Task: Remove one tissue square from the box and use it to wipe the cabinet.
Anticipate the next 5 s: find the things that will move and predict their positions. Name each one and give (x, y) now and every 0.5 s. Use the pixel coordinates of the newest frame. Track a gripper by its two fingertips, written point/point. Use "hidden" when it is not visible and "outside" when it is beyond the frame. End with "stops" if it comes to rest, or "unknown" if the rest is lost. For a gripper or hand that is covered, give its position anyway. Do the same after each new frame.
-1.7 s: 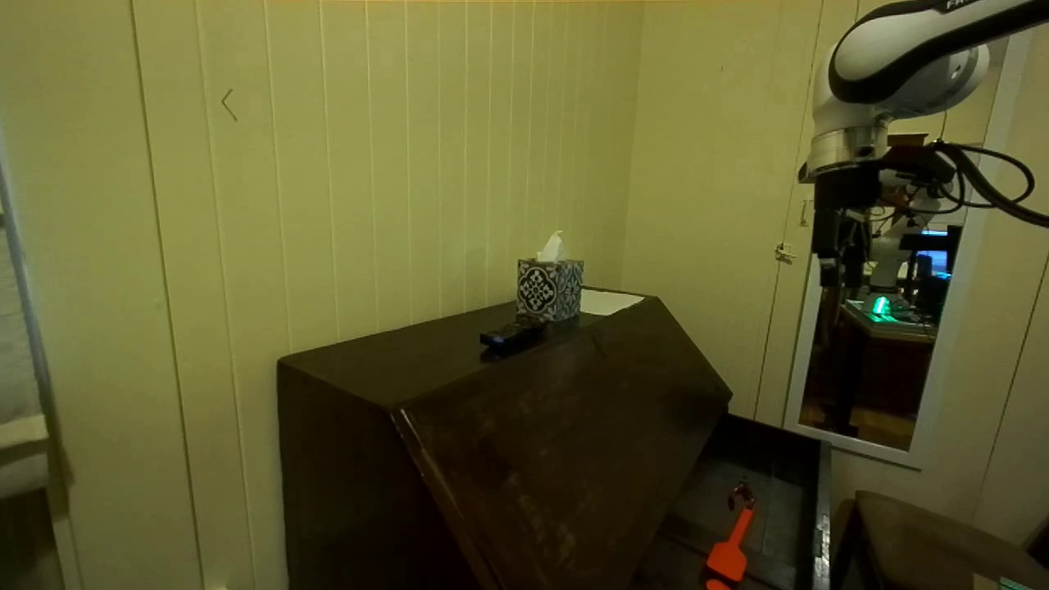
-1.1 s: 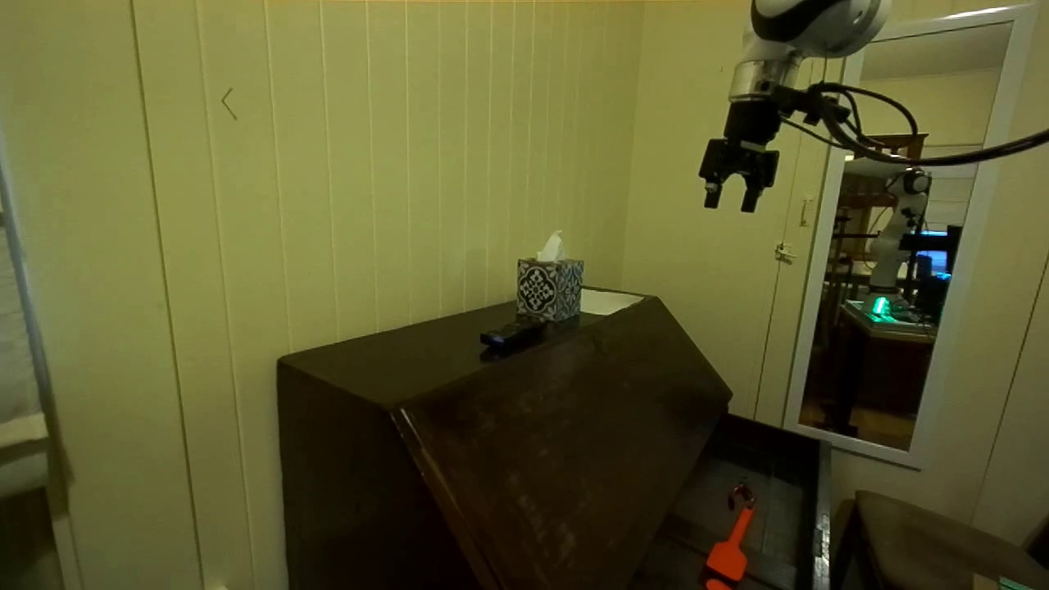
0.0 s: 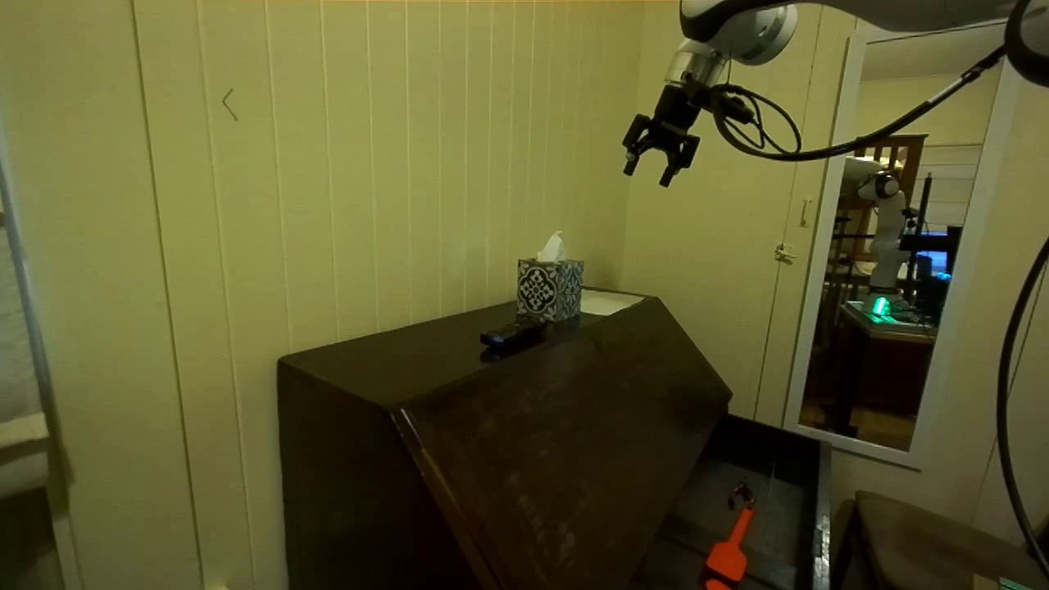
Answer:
white tissue: (551, 251) (551, 251) (551, 251) (551, 251) (551, 251) (549, 244) (544, 226) (549, 206) (585, 209) (624, 245) (643, 291)
gripper: (665, 186)/(631, 177) (619, 209)/(589, 200) (579, 229)/(553, 226) (561, 239)/(544, 238) (554, 244)/(551, 244) (550, 228)/(550, 228) (543, 185)/(543, 185) (549, 165)/(549, 165) (592, 164)/(592, 164) (633, 227)/(633, 227) (649, 278)/(648, 278)

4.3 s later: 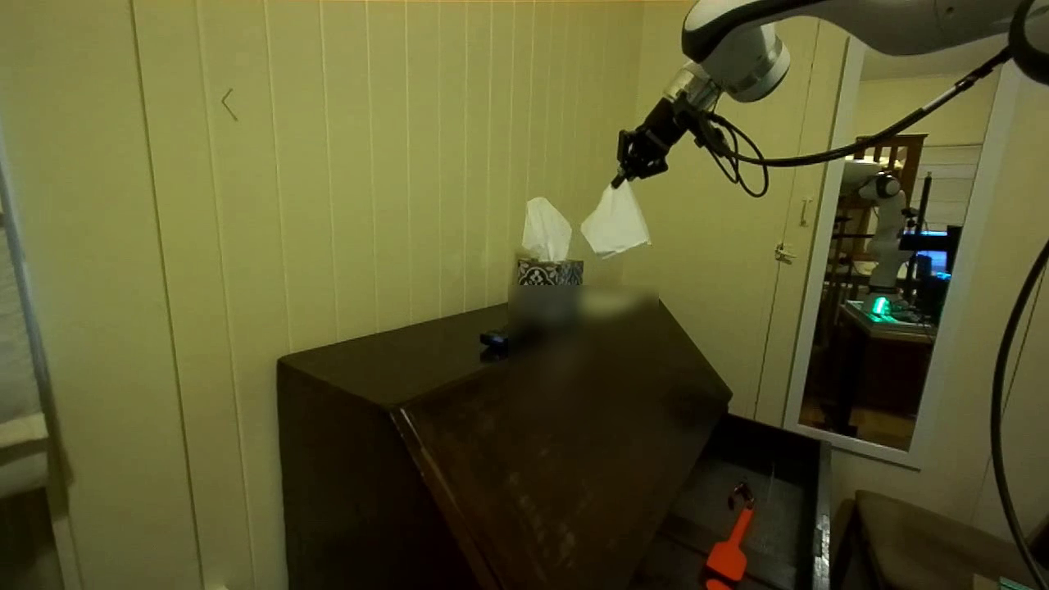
white tissue: (615, 223) (634, 269) (651, 312) (651, 345) (650, 371) (644, 376) (634, 378) (625, 380) (625, 403) (631, 438) (644, 450)
gripper: (618, 190)/(618, 190) (649, 276)/(649, 275) (648, 276)/(648, 276) (642, 313)/(642, 313) (645, 337)/(644, 337) (632, 355)/(631, 355) (627, 366)/(626, 366) (613, 357)/(613, 357) (581, 356)/(581, 356) (607, 401)/(607, 401) (632, 415)/(631, 414)

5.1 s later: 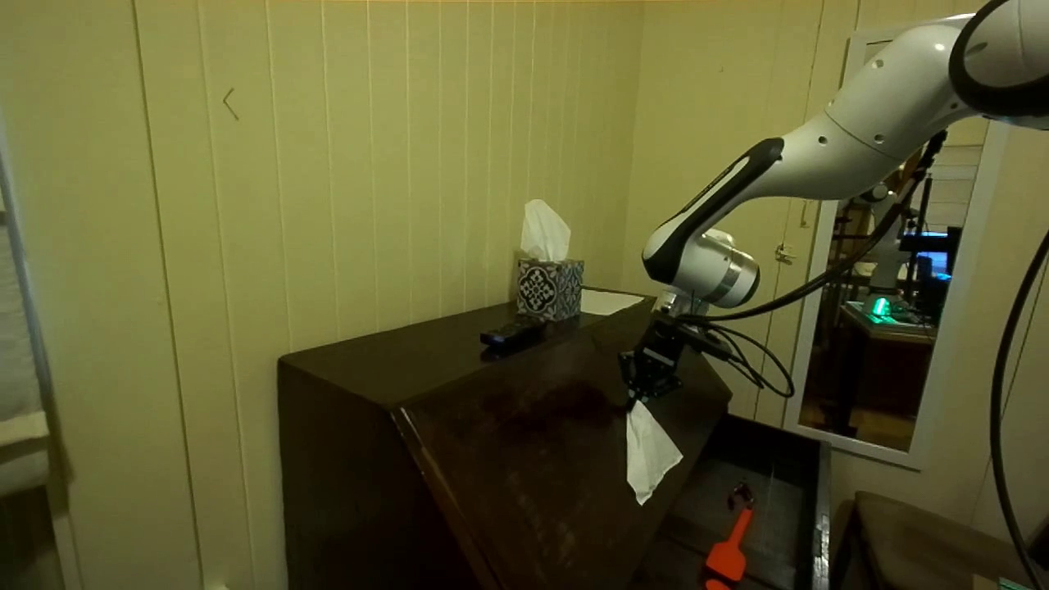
white tissue: (649, 451) (648, 401) (649, 385) (651, 373) (651, 389) (642, 393) (637, 419) (649, 448) (678, 457) (679, 407) (661, 316)
gripper: (633, 412)/(632, 412) (636, 371)/(636, 371) (637, 337)/(637, 337) (642, 350)/(641, 350) (643, 364)/(642, 364) (626, 361)/(626, 361) (606, 369)/(606, 369) (626, 413)/(626, 413) (662, 425)/(662, 425) (673, 390)/(673, 390) (670, 272)/(669, 272)

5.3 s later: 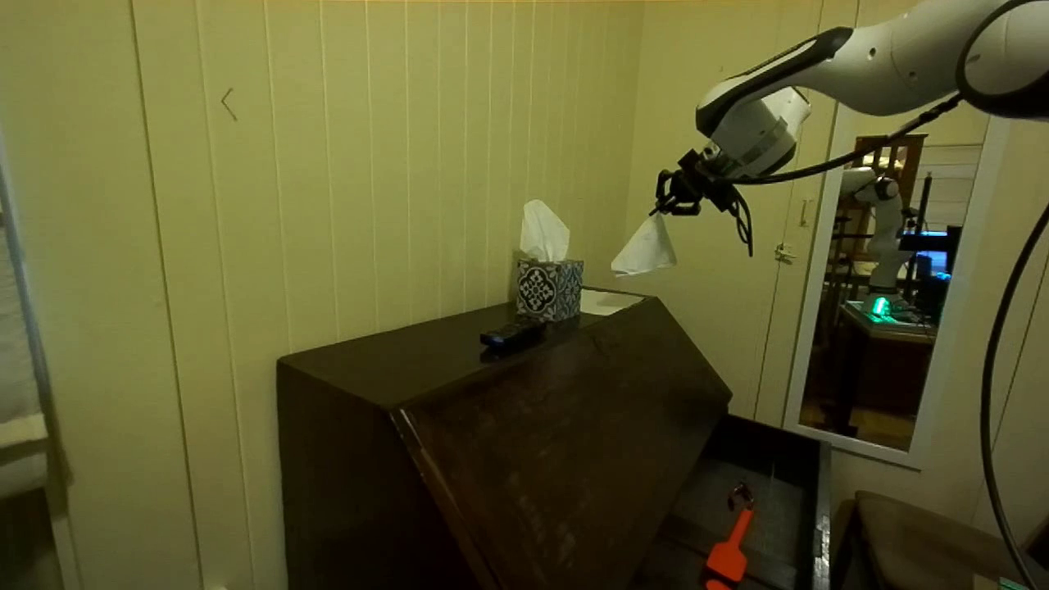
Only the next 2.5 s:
white tissue: (646, 247) (635, 257) (597, 264) (597, 290) (600, 302) (600, 302)
gripper: (654, 217)/(654, 217) (644, 225)/(644, 225) (604, 235)/(604, 235) (597, 258)/(592, 251) (615, 240)/(598, 220) (656, 203)/(630, 179)

